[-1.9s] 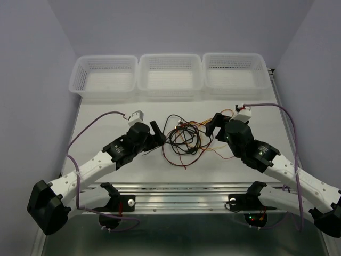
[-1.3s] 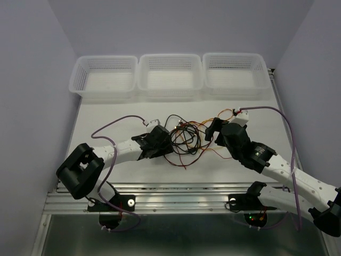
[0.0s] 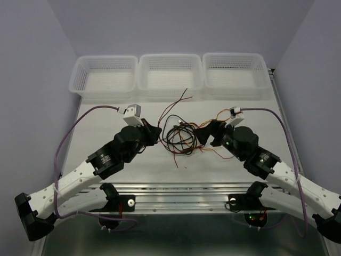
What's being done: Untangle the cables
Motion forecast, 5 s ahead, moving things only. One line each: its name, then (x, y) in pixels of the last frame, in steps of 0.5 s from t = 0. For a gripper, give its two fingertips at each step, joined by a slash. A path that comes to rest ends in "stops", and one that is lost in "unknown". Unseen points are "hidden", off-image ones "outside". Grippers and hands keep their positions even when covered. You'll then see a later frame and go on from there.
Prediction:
thin red wire: (173, 126) (178, 132) (180, 134) (181, 136) (182, 136) (185, 140) (186, 141) (186, 141) (180, 140) (159, 107) (136, 80)
thin black wire: (172, 127) (177, 130) (179, 131) (180, 133) (181, 132) (183, 134) (184, 134) (184, 134) (181, 130) (187, 106) (197, 87)
robot's left gripper: (160, 128)/(160, 128) (164, 132)/(164, 132) (166, 133)/(166, 133) (168, 134)/(168, 134) (169, 133)/(170, 133) (161, 137)/(174, 136) (155, 148)/(166, 140) (160, 150)/(170, 140) (170, 139)/(170, 139) (113, 82)/(113, 82) (71, 53)/(71, 53)
robot's right gripper: (193, 129)/(207, 129) (185, 116)/(197, 116) (180, 103)/(193, 102) (175, 103)/(185, 103) (175, 105)/(175, 105) (173, 109)/(173, 109) (177, 111)/(177, 111) (175, 114)/(175, 114) (178, 113)/(178, 113) (236, 76)/(236, 76) (274, 66)/(274, 66)

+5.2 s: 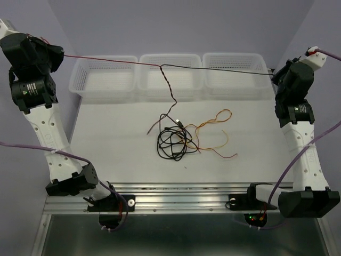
thin red wire: (129, 75) (114, 71) (116, 85) (126, 89) (124, 97) (129, 96) (131, 96) (136, 100) (155, 104) (151, 110) (150, 110)
thin black wire: (200, 83) (212, 85) (220, 93) (188, 111) (164, 121) (164, 121) (164, 121) (165, 119) (172, 108) (174, 112) (174, 113)
robot's left gripper: (59, 48)/(59, 48) (42, 45)/(42, 45) (41, 56)/(41, 56) (82, 49)/(82, 49) (100, 44)/(100, 44) (115, 45)/(115, 45) (117, 46)/(117, 46) (115, 66)/(115, 66) (112, 118)/(125, 107) (121, 119)/(134, 111) (146, 107)/(154, 98)
robot's right gripper: (286, 68)/(286, 68) (295, 78)/(295, 78) (294, 82)/(294, 82) (241, 127)/(247, 132) (218, 117)/(233, 117) (163, 122)/(167, 106) (142, 127)/(143, 112) (145, 116)/(145, 116) (165, 86)/(165, 86) (167, 98)/(167, 98) (164, 100)/(164, 100)

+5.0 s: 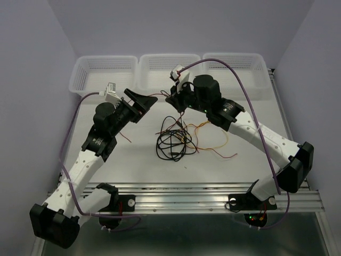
thin red wire: (150, 110) (151, 113) (148, 108) (137, 92) (131, 79) (144, 90) (122, 85) (100, 114) (91, 116) (129, 126) (127, 125)
thin black wire: (174, 113) (174, 115) (174, 110) (175, 97) (179, 84) (193, 94) (240, 83) (265, 90) (274, 74) (245, 41) (242, 41)
robot's left gripper: (148, 107)/(156, 98) (151, 100)/(157, 88) (158, 94)/(158, 94) (134, 68)/(134, 68) (131, 40)/(131, 40) (127, 65)/(127, 65) (94, 69)/(94, 69) (74, 89)/(74, 89) (101, 85)/(101, 85) (121, 89)/(121, 89) (126, 89)/(126, 89)
robot's right gripper: (164, 100)/(164, 100) (164, 105)/(164, 105) (165, 103)/(165, 103) (183, 79)/(183, 79) (191, 60)/(191, 60) (216, 70)/(216, 70) (269, 66)/(269, 66) (297, 65)/(297, 65) (282, 48)/(282, 48) (267, 1)/(267, 1) (261, 3)/(261, 3)

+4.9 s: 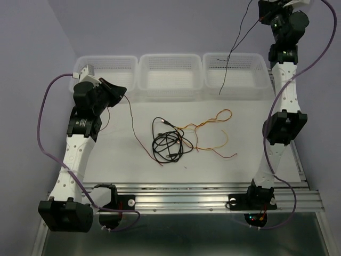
thin red wire: (127, 125) (127, 125) (127, 125) (127, 125) (128, 123) (141, 80) (169, 44) (173, 65) (173, 55) (178, 53) (183, 82)
thin black wire: (240, 39) (240, 54) (232, 73) (231, 73) (225, 72) (227, 77) stops
robot's left gripper: (125, 88)/(125, 88) (127, 90)/(127, 90) (127, 91)/(127, 91) (128, 92)/(128, 92) (132, 86)/(132, 86) (152, 42)/(152, 42) outside (174, 21)/(174, 21) (173, 17)/(173, 17) (181, 11)/(181, 11) (173, 45)/(176, 43)
robot's right gripper: outside (246, 27)/(246, 27) (234, 61)/(239, 63) (241, 57)/(254, 67) (254, 48)/(270, 58) (249, 56)/(268, 64) (240, 69)/(258, 74) (238, 72)/(255, 76) (236, 74)/(253, 78) stops

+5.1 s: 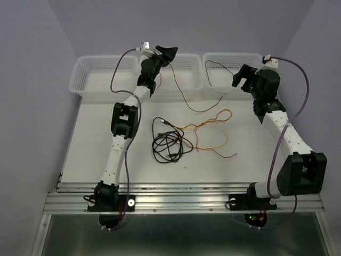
thin red wire: (184, 89) (184, 94) (179, 94) (175, 90) (173, 79) (171, 69) (169, 66) (166, 75) (167, 81) (171, 84) (171, 84)
robot's left gripper: (170, 53)/(177, 48) (163, 55)/(175, 46) (149, 71)/(164, 66) (147, 69)/(163, 65) (123, 85)/(141, 79) (114, 101)/(131, 93) (114, 102)/(131, 94) (115, 103)/(132, 95) (117, 103)/(133, 95) (120, 105)/(136, 97) (150, 130)/(166, 126)
robot's right gripper: (235, 75)/(253, 79) (229, 82)/(246, 86) (206, 93)/(222, 90) (175, 113)/(186, 103) (175, 108)/(175, 108) (168, 65)/(168, 65) (167, 47)/(167, 47) (176, 78)/(176, 78) (170, 69)/(183, 63) (176, 69)/(192, 62) (203, 116)/(219, 117)

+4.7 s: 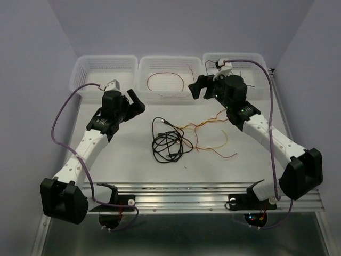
thin yellow wire: (204, 130) (204, 130) (204, 130) (204, 130) (205, 130) (207, 97) (191, 88) (178, 100) (176, 105) (178, 124) (181, 134)
thin orange wire: (207, 133) (207, 133) (207, 133) (207, 133) (207, 133) (210, 102) (194, 91) (180, 101) (178, 105) (180, 121) (183, 130)
robot's left gripper: (129, 113)/(144, 106) (155, 134)/(171, 131) (158, 135)/(173, 133) (158, 135)/(173, 133) (156, 133)/(171, 130) (155, 129)/(171, 127) (154, 128)/(168, 128) (161, 129)/(174, 132) (168, 126)/(180, 134) (177, 131)/(177, 131) (174, 127)/(174, 127)
robot's right gripper: (189, 84)/(206, 81) (208, 127)/(224, 129) (210, 126)/(226, 133) (204, 117)/(217, 125) (213, 118)/(213, 118) (216, 77)/(216, 77) (194, 67)/(194, 67) (179, 93)/(179, 93) (177, 93)/(177, 93) (176, 95)/(176, 95) (178, 109)/(192, 108)

